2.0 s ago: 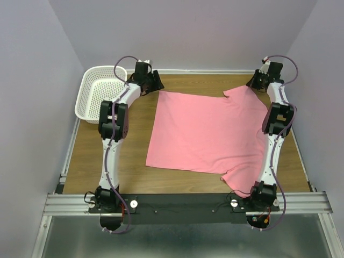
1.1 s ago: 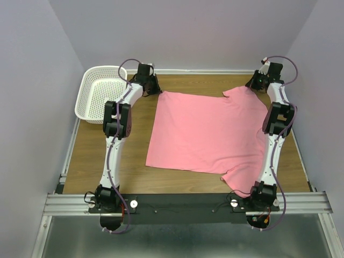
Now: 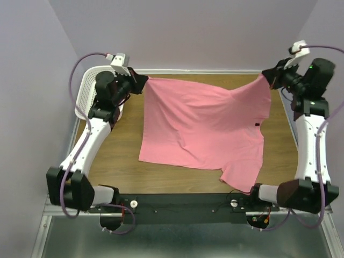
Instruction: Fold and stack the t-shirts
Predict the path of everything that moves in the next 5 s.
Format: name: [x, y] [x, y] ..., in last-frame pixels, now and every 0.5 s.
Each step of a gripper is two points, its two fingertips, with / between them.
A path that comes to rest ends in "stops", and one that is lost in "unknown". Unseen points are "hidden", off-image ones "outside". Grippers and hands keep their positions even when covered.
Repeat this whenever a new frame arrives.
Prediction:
pink t-shirt: [207, 126] [215, 89] [215, 129] [198, 160] [195, 141] stops
robot's left gripper: [147, 76]/[147, 76] [91, 70]/[91, 70] [80, 76]/[80, 76] [140, 100]/[140, 100] [155, 92]/[155, 92] [153, 87]/[153, 87] [149, 90]/[149, 90] [146, 95]/[146, 95] [141, 96]/[141, 96] stops
robot's right gripper: [263, 71]/[263, 71] [329, 14]/[329, 14] outside [256, 79]/[256, 79] [238, 89]/[238, 89] [240, 84]/[240, 84] [241, 88]/[241, 88] [244, 93]/[244, 93] [248, 98]/[248, 98] [250, 99]/[250, 99] [252, 101]/[252, 101]

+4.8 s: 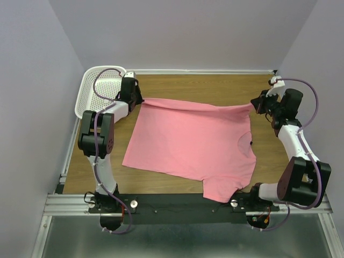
robot's left gripper: [140, 97]/[140, 97] [140, 99]/[140, 99] [139, 100]/[139, 100] [139, 101]/[139, 101] [131, 106]/[144, 103] [120, 86]/[137, 84] [110, 97]/[129, 97] [107, 105]/[127, 107] [108, 110]/[128, 112] stops
robot's right gripper: [252, 100]/[252, 100] [251, 102]/[251, 102] [252, 104]/[252, 104] [252, 105]/[252, 105] [252, 106]/[252, 106] [251, 108]/[251, 108] [249, 112]/[249, 112] [248, 116]/[248, 116] [247, 120]/[247, 120] [239, 135]/[249, 128] [228, 128]/[234, 124]

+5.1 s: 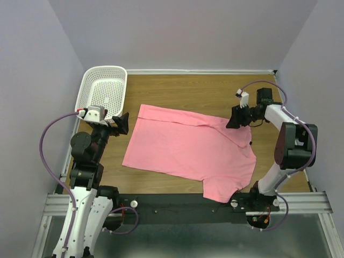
robot's right gripper: [226, 127]/[233, 124] [222, 127]/[226, 126] [224, 126]/[224, 126] [224, 125]/[229, 122] [222, 123]/[225, 122] [223, 125]/[223, 125] [207, 146]/[211, 140] [227, 125]/[239, 118] [245, 123]/[252, 125] [246, 119]/[250, 120] [249, 123]/[249, 123]

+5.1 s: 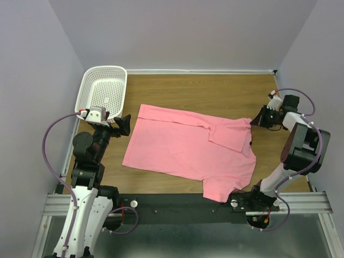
pink t-shirt: [195, 148] [195, 148] [196, 147] [198, 146] [211, 137] [214, 135] stops
robot's left gripper: [110, 112]/[130, 114] [110, 112]/[130, 114] [110, 112]/[130, 114] [110, 112]/[130, 114] [111, 113]/[131, 114] [129, 117]/[144, 117] [154, 147]/[166, 146] [155, 168]/[167, 161] [154, 144]/[168, 138] [145, 98]/[155, 96] [150, 108]/[156, 107]
robot's right gripper: [251, 123]/[251, 123] [252, 124]/[254, 124] [247, 119]/[254, 121] [248, 122]/[248, 122] [255, 101]/[256, 101] [259, 100]/[268, 101] [234, 136]/[239, 127] [229, 148]/[233, 137] [228, 140]/[234, 131] [246, 123]/[254, 121] [247, 123]/[254, 122]

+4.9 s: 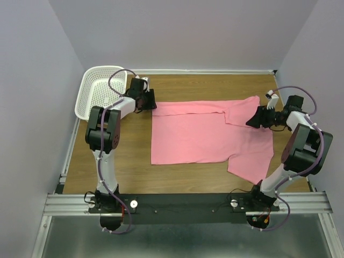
pink t-shirt: [214, 135] [214, 134] [204, 125] [198, 123] stops
robot's left gripper: [149, 107]/[157, 106] [156, 104]/[156, 104] [151, 87]/[151, 87] [143, 86]/[151, 83] [117, 96]/[131, 93] [128, 143]/[133, 138] [131, 138]/[136, 134] [134, 132]/[135, 132] [135, 129]/[135, 129] stops
robot's right gripper: [246, 123]/[253, 122] [248, 123]/[255, 122] [252, 118]/[260, 117] [250, 118]/[258, 115] [216, 162]/[215, 153] [221, 167]/[220, 157] [223, 167]/[222, 156] [224, 169]/[223, 158] [231, 173]/[229, 166] [235, 176]/[231, 169] [234, 175]/[231, 171]

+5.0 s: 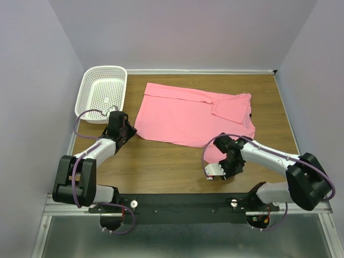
pink t-shirt: [196, 122] [196, 121] [196, 120] [196, 118] [196, 114] [197, 112] [198, 110] stops
robot's left gripper: [136, 129]/[136, 129] [136, 129]/[136, 129] [137, 130]/[137, 130] [137, 124]/[137, 124] [139, 116]/[139, 116] [140, 109]/[140, 109] [140, 103]/[140, 103] [140, 101]/[140, 101] stops
robot's right gripper: [234, 175]/[231, 171] [228, 168]/[228, 168] [236, 150]/[236, 150] [240, 132]/[240, 132] [245, 119]/[245, 119] [247, 114]/[247, 114] [248, 111]/[248, 111] [250, 110]/[250, 110] [249, 109]/[249, 109] [249, 107]/[249, 107] [249, 105]/[249, 105]

